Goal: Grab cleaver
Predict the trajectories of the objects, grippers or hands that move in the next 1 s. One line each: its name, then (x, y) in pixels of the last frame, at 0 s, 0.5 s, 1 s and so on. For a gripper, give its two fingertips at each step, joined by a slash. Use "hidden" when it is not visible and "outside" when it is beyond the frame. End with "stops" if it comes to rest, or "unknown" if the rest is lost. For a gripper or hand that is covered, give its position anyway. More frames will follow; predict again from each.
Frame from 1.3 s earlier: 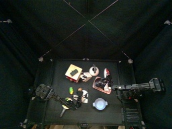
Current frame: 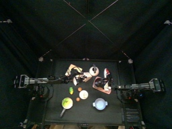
right gripper: (104, 89)/(99, 83) (104, 87)/(101, 81) (103, 86)/(101, 80)

